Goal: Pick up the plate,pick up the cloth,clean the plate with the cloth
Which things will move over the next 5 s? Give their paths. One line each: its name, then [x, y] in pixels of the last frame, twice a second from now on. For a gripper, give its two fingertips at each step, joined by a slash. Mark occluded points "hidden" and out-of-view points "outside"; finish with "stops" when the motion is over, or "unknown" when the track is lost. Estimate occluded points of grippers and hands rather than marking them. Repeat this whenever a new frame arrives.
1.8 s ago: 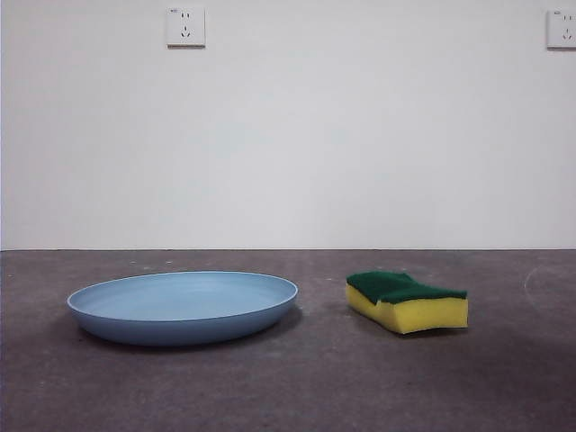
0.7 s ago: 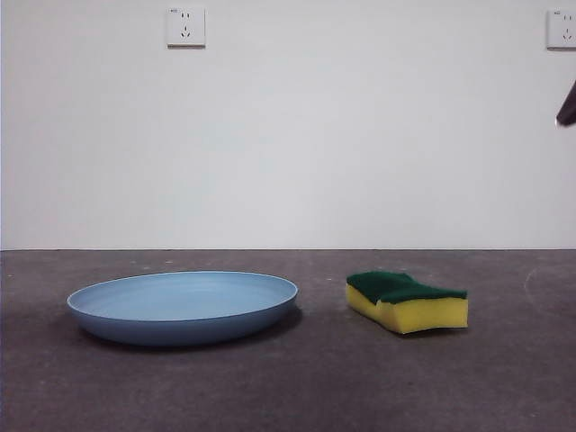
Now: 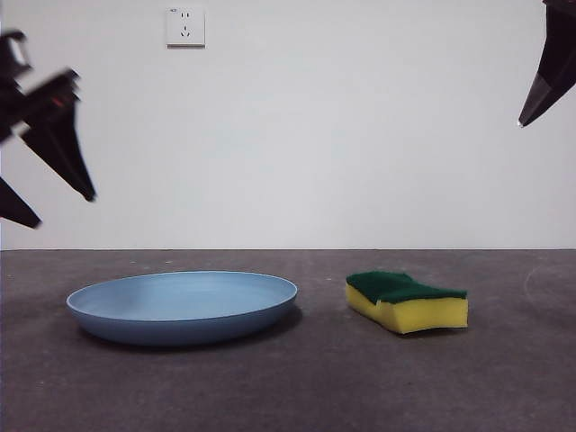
blue plate: [182, 308] [182, 308] [183, 275] [166, 181] [138, 123] [126, 145] [195, 178] [256, 172] [269, 165] [280, 156] [281, 153]
yellow and green sponge: [407, 302] [407, 302] [407, 302] [407, 302] [408, 304] [409, 299] [327, 146] [245, 146] [277, 144] [315, 152] [305, 152]
left gripper: [93, 199]/[39, 225] [104, 266]/[75, 277] [110, 269]/[96, 270] [89, 162]/[76, 161] [56, 104]/[44, 103] [44, 117]/[31, 116] [114, 148]/[101, 145] [166, 136]/[154, 135] [176, 136]/[165, 135] [187, 131]/[175, 130] [188, 130]/[176, 129]
right gripper: [520, 125]/[574, 160] [521, 125]/[574, 160] [500, 116]/[560, 153] [431, 158]/[498, 184] [378, 281]/[439, 276] [396, 297]/[420, 289] [322, 143]/[335, 141] [239, 143]/[254, 141] [273, 147]/[285, 143] [314, 157]/[326, 151] [308, 155]/[321, 150]

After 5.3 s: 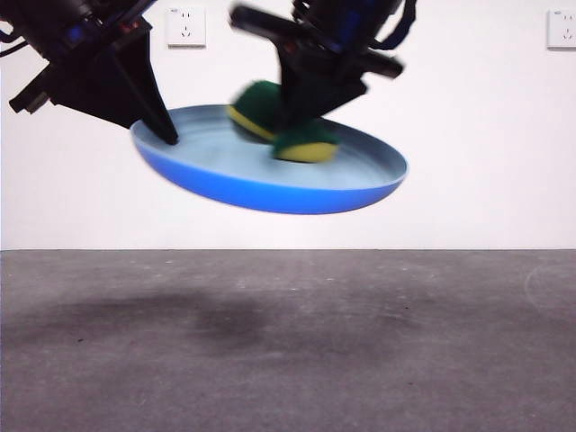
blue plate: [268, 159] [171, 232] [159, 294] [157, 301] stops
yellow and green sponge: [283, 122] [311, 35] [429, 4] [430, 68] [402, 201] [405, 293] stops
left gripper: [174, 142]/[161, 141] [99, 190]/[89, 186] [101, 268]/[68, 263] [134, 171]/[58, 178] [143, 34]/[60, 61] [139, 33]/[54, 64] [133, 39]/[51, 61] [85, 35]/[78, 39] outside [76, 65]/[70, 73] [73, 69]/[67, 78]
right gripper: [285, 129]/[298, 124] [303, 27]/[318, 26] outside outside [381, 205]/[411, 197] [354, 296]/[425, 283] [368, 87]/[452, 105] outside outside outside outside

